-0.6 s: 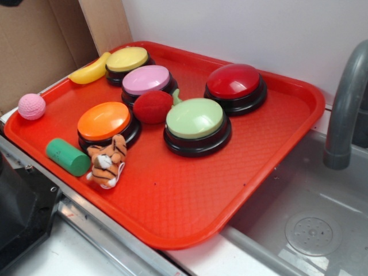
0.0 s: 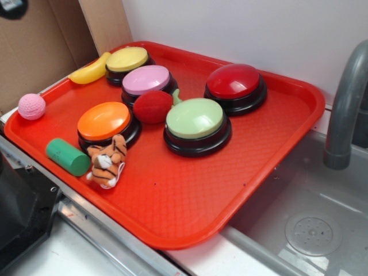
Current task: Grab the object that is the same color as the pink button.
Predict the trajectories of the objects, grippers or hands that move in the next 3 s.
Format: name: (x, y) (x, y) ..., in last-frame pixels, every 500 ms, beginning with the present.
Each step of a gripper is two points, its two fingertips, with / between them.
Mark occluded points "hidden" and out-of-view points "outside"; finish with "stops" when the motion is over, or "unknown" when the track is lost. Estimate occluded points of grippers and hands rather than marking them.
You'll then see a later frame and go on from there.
pink golf ball: (32, 106) (32, 106) (32, 106) (32, 106) (29, 108) (36, 103) (40, 100)
robot's right gripper: outside/(23, 11) (13, 40)/(55, 41) (13, 73)/(57, 70) (16, 101)/(57, 97) (16, 110)/(52, 105) (21, 112)/(46, 108) (43, 81)/(67, 82)

